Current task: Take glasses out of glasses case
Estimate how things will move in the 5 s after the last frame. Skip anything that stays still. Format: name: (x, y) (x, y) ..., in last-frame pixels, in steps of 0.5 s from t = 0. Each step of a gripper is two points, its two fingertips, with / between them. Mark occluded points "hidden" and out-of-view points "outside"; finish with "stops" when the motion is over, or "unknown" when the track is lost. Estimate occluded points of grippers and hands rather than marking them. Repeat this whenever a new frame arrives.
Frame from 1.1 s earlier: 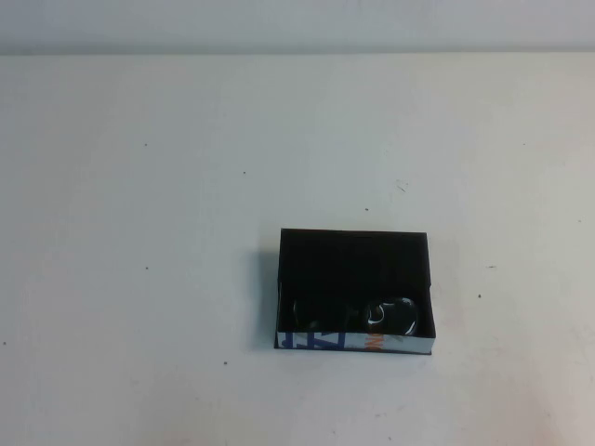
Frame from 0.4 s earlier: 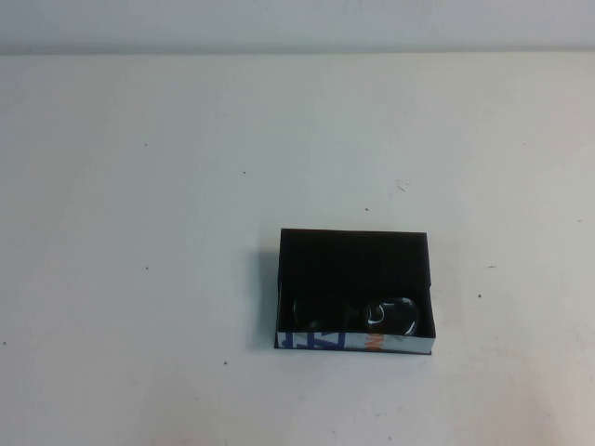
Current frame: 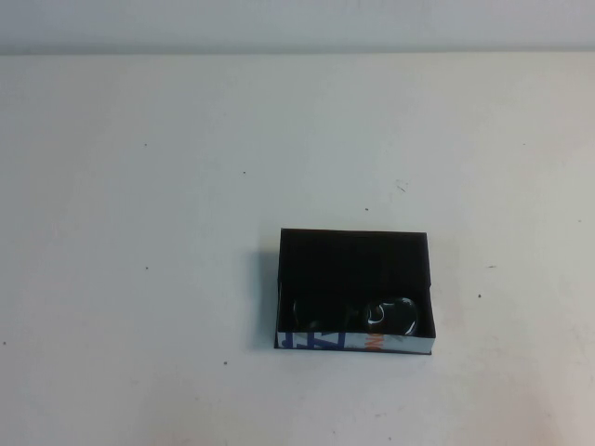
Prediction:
black-framed glasses: (355, 316) (355, 316) (355, 316) (356, 318) (357, 324) (358, 327) (358, 326) (358, 323) (383, 256) (524, 309) (530, 330)
robot's right gripper: outside outside outside (487, 294)/(487, 294) (398, 320)/(398, 299) (356, 324)/(356, 304) (349, 326)/(350, 301) (350, 339)/(352, 311) (374, 271)/(376, 266) (514, 300)/(521, 300) (531, 334)/(538, 335)

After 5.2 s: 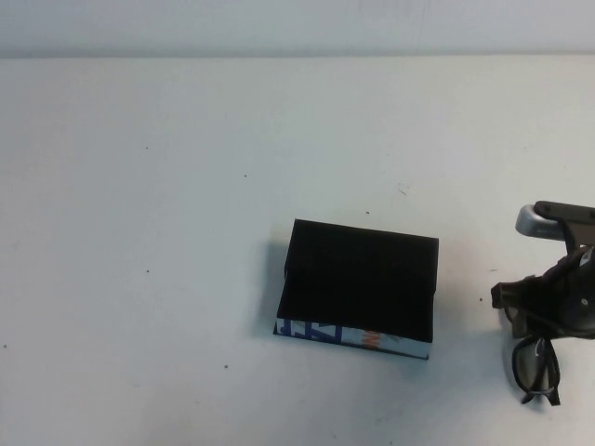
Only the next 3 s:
robot's right gripper: (522, 336)/(540, 339) (580, 269)/outside outside outside outside outside unknown

